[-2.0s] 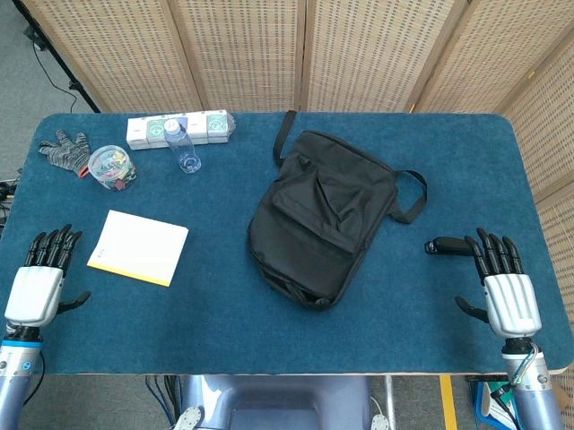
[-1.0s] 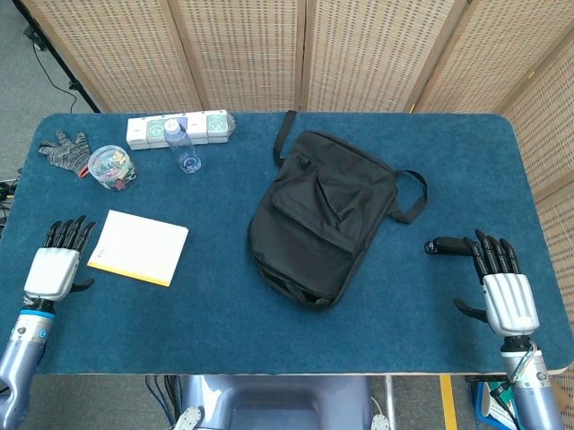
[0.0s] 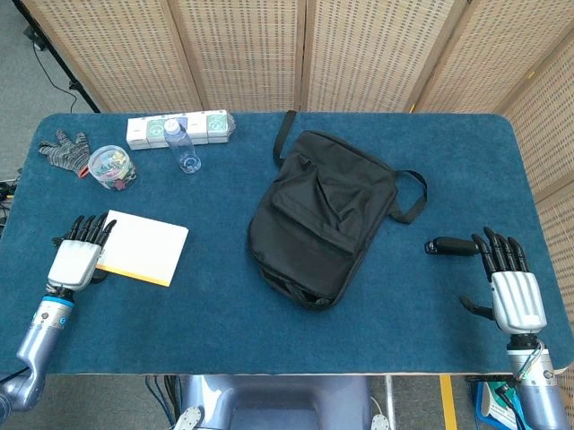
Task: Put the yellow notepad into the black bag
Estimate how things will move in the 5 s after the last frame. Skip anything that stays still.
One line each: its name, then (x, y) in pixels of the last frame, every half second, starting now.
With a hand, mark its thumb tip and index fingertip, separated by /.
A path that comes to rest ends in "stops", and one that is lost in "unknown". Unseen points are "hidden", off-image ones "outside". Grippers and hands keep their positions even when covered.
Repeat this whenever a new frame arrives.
white and yellow notepad: (138, 247) (140, 246) (148, 241) (150, 239) (151, 229) (158, 227) (156, 218) (147, 202) stops
left robot hand: (107, 272)/(116, 220) (107, 269)/(120, 220) (111, 257)/(121, 235) (114, 253)/(119, 243) (118, 250)/(122, 240) (123, 242)/(126, 235) (120, 225)/(123, 216) (111, 212)/(114, 203) stops
right robot hand: (460, 297)/(474, 235) (460, 298)/(474, 236) (461, 299)/(474, 236) (459, 301)/(470, 238) (447, 302)/(454, 238) (411, 300)/(405, 235) (376, 300)/(363, 234) (340, 300)/(321, 234) (308, 301)/(294, 238) (282, 307)/(264, 247) (276, 291)/(261, 240)

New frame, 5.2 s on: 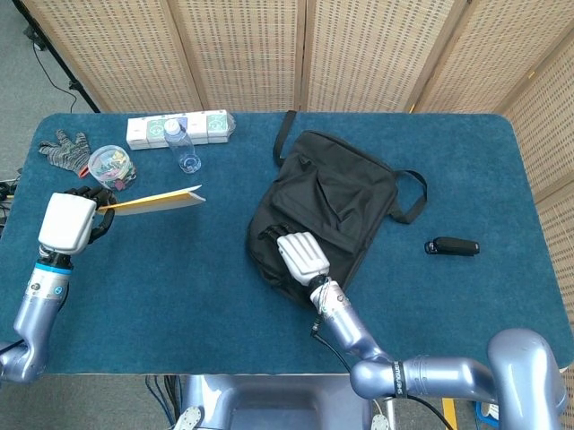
white and yellow notepad: (149, 202) (151, 206) (160, 217) (174, 228) (200, 237) (227, 242) (245, 243) (252, 242) (251, 238) (257, 235) (275, 231)
black backpack: (320, 216) (320, 217) (312, 221) (304, 227) (306, 229) (306, 230) (306, 230) (306, 230) (306, 230) (308, 228) (310, 225)
left robot hand: (113, 210)/(116, 201) (114, 214)/(116, 205) (121, 224)/(125, 214) (133, 234)/(139, 223) (161, 242)/(173, 236) (189, 243)/(210, 248) (188, 238)/(238, 257) (198, 241)/(248, 261) (208, 248)/(253, 260) (223, 250)/(264, 257) (246, 245)/(285, 250)
right robot hand: (274, 285)/(259, 236) (279, 263)/(272, 239) (264, 255)/(258, 234) (249, 241)/(242, 220) (271, 229)/(265, 207) (273, 229)/(267, 205) (277, 226)/(272, 202) (280, 226)/(275, 201) (285, 225)/(279, 200) stops

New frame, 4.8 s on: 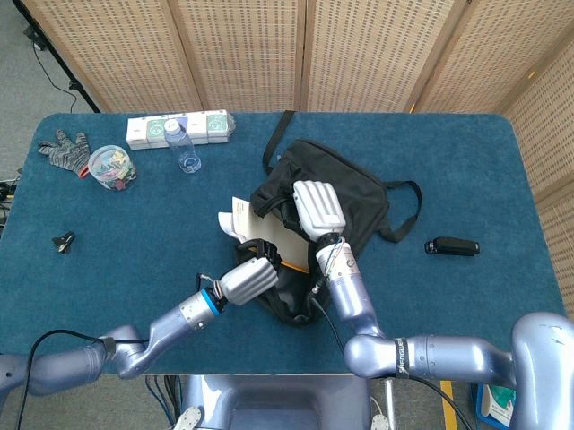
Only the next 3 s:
white and yellow notepad: (269, 234) (284, 227) (293, 224) (298, 224) (296, 225) (290, 228) (287, 233)
left robot hand: (238, 248)/(277, 254) (259, 240)/(296, 244) (271, 237)/(307, 241) (278, 232)/(313, 236) (280, 228)/(315, 232) (261, 226)/(295, 229) (214, 232)/(245, 231)
right robot hand: (290, 226)/(283, 202) (283, 226)/(277, 202) (284, 226)/(277, 202) (286, 225)/(279, 201) (293, 221)/(285, 198) (302, 220)/(295, 198) (306, 231)/(299, 208)

